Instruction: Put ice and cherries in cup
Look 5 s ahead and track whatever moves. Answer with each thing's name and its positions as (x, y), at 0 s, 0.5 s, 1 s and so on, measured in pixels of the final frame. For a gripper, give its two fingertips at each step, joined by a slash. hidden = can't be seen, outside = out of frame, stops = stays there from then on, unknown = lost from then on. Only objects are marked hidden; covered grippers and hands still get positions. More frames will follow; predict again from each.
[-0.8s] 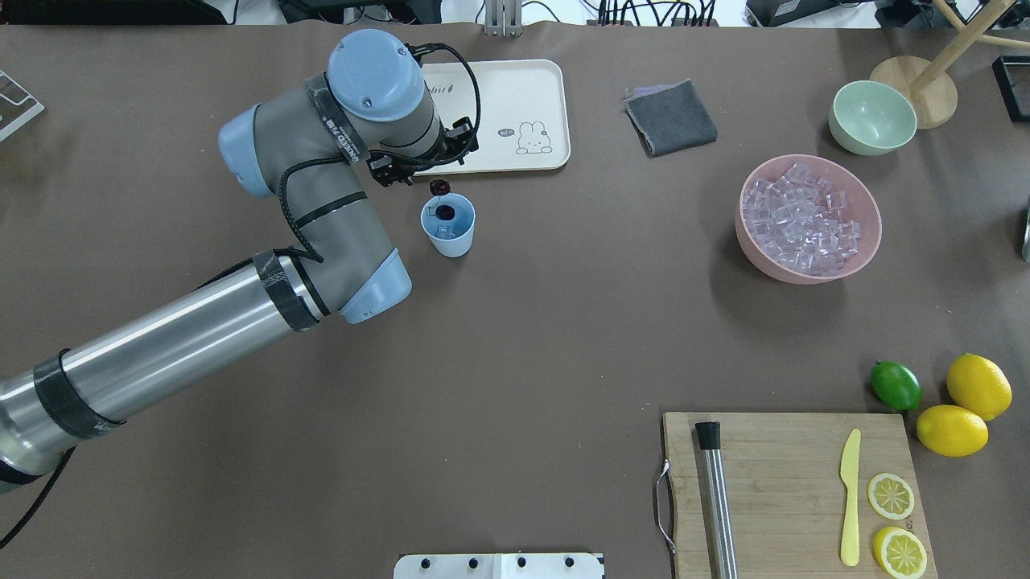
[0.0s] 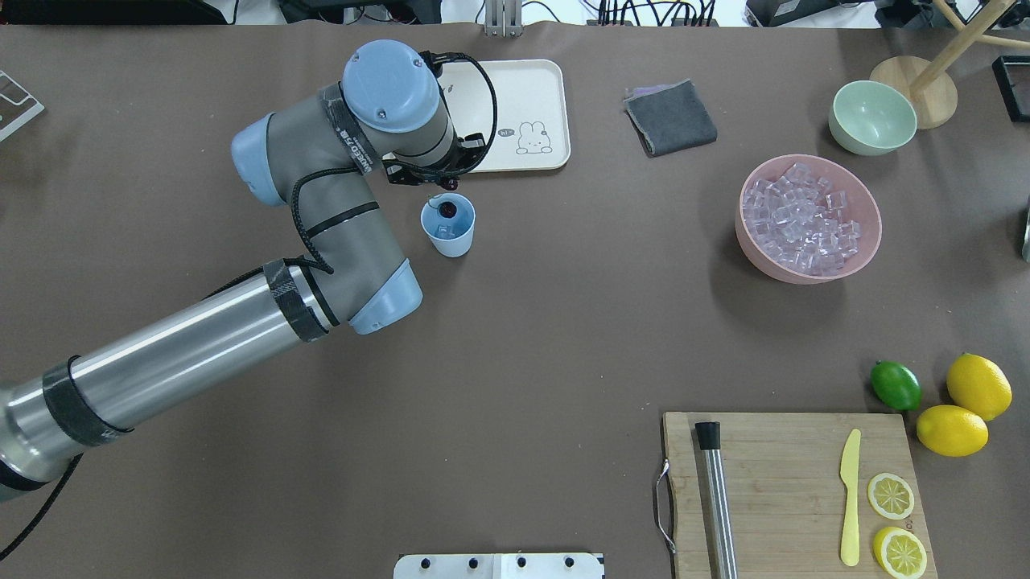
pair of dark cherries: (449, 195) (440, 190) (430, 192) (438, 198) (448, 210) (451, 218) stops
robot's left gripper: (443, 181)/(459, 176) (438, 171)/(452, 166) (427, 181)/(443, 176) (437, 187)/(453, 181) (440, 195)/(460, 189) (400, 190)/(459, 170) (227, 154)/(295, 141) outside/(4, 140) outside outside outside

